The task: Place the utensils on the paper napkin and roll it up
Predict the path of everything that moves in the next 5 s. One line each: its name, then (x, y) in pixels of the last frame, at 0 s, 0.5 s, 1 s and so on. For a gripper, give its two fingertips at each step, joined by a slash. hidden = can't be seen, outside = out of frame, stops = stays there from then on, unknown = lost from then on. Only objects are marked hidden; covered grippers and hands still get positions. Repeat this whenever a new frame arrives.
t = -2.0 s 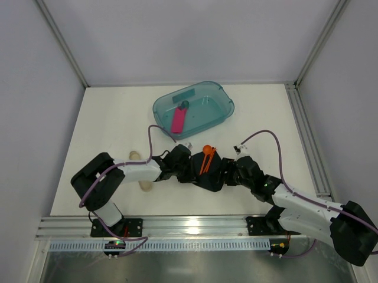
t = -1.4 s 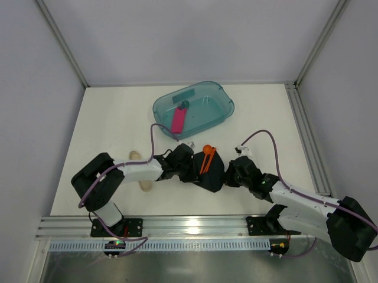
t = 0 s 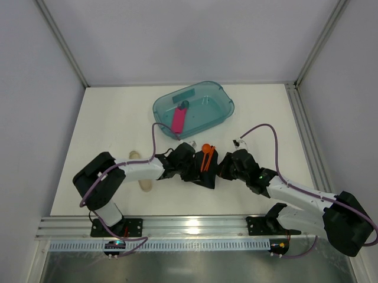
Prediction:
black paper napkin: (204, 170) (203, 169) (202, 169) (201, 168) (201, 168) (201, 168) (198, 165) stops
robot's left gripper: (201, 180)/(203, 180) (204, 177)/(207, 177) (204, 179)/(206, 178) (204, 179)/(206, 178) (201, 178)/(205, 178) (195, 178)/(198, 177) (192, 177)/(195, 177) (190, 176)/(193, 175) (188, 172)/(191, 172) stops
robot's right gripper: (214, 170)/(214, 170) (214, 170)/(214, 170) (209, 167)/(210, 167) (205, 167)/(205, 167) (204, 168)/(204, 168) (205, 168)/(205, 168) (200, 165)/(200, 165) stops

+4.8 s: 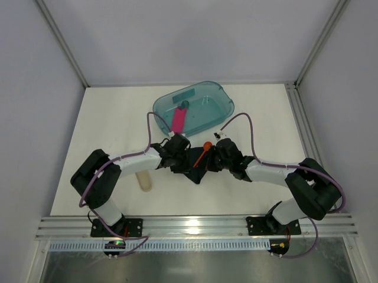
black paper napkin: (197, 165) (195, 163) (194, 163) (193, 163) (192, 163) stops
robot's left gripper: (187, 172)/(189, 171) (187, 172)/(190, 172) (187, 173)/(190, 172) (184, 167)/(189, 166) (179, 151)/(185, 149) (184, 160)/(191, 158) (188, 161)/(194, 159) (191, 162)/(193, 162) stops
robot's right gripper: (199, 165)/(199, 165) (198, 163)/(198, 163) (193, 163)/(197, 163) (191, 164)/(197, 164) (189, 164)/(196, 164) (186, 165)/(193, 164) (186, 166)/(193, 165) (187, 166)/(193, 165) (192, 162)/(197, 161) (196, 168)/(197, 168) (191, 176)/(192, 176)

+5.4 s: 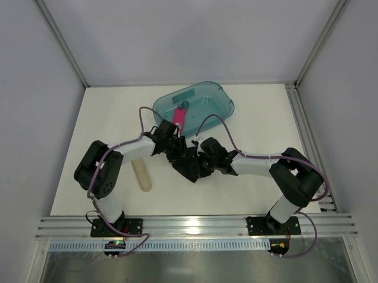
black paper napkin: (188, 163) (188, 163) (189, 164) (189, 165) (188, 167) (188, 170) (189, 171) stops
robot's left gripper: (184, 162)/(191, 160) (185, 159)/(187, 158) (185, 165)/(186, 165) (185, 165)/(186, 165) (183, 166)/(184, 166) (184, 172)/(184, 172) (184, 173)/(184, 173) stops
robot's right gripper: (192, 176)/(192, 176) (192, 176)/(192, 176) (193, 178)/(194, 178) (194, 179)/(194, 179) (197, 182)/(198, 182) (198, 168)/(199, 168) (192, 157)/(192, 157) (195, 155)/(195, 155) (194, 160)/(194, 160) (191, 171)/(191, 171) (190, 172)/(190, 172)

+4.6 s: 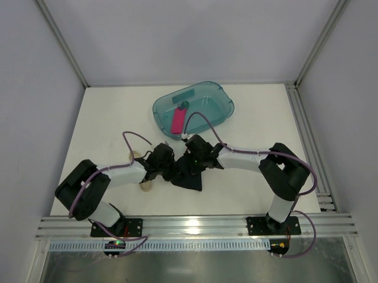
robot's left gripper: (183, 176)/(183, 175) (183, 176)/(183, 176) (182, 176)/(183, 176) (182, 176)/(183, 176) (182, 176)/(183, 176) (183, 176)/(183, 176) (183, 176)/(183, 176) (178, 177)/(182, 175) (162, 181)/(174, 176) (167, 180)/(178, 175) (173, 181)/(183, 176)
robot's right gripper: (190, 172)/(191, 172) (190, 172)/(191, 172) (186, 158)/(186, 158) (189, 158)/(189, 158) (189, 157)/(189, 157) (191, 172)/(191, 172) (191, 174)/(191, 174) (189, 175)/(189, 175) (189, 177)/(189, 177) stops

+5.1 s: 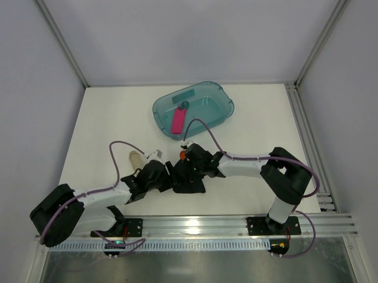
black paper napkin: (187, 177) (188, 178) (191, 177) (189, 177) (188, 177) (189, 177) (193, 176) (194, 176) stops
orange plastic spoon: (185, 164) (182, 166) (186, 165) (185, 165) (182, 166) (181, 166) (188, 164) (193, 163) stops
orange plastic fork: hidden (185, 165) (190, 164) (190, 164) (187, 164) (185, 165) (191, 163) (197, 161) stops
robot's left gripper: (175, 183)/(184, 179) (178, 188)/(187, 185) (178, 173)/(188, 170) (175, 174)/(185, 172) (171, 183)/(181, 181) (170, 186)/(181, 183) (181, 176)/(191, 174) (177, 176)/(189, 175) (164, 183)/(177, 180) (170, 186)/(181, 180) (177, 183)/(186, 177)
robot's right gripper: (188, 179)/(188, 179) (188, 180)/(188, 180) (193, 181)/(193, 181) (191, 179)/(191, 179) (191, 178)/(191, 178) (191, 178)/(191, 178) (197, 178)/(197, 178) stops

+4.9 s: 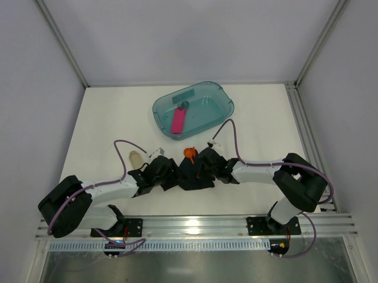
robot's left gripper: (177, 183)/(186, 177) (178, 179)/(186, 174) (180, 178)/(183, 176) (189, 164)/(189, 164) (196, 167)/(196, 167) (199, 168)/(199, 168) stops
robot's right gripper: (197, 175)/(197, 175) (196, 175)/(196, 175) (196, 175)/(196, 175) (194, 175)/(195, 175) (193, 176)/(194, 176) (195, 176)/(196, 176) (201, 172)/(204, 171) (201, 174)/(206, 173) (205, 172)/(209, 171) (205, 174)/(209, 174) (205, 175)/(209, 174)

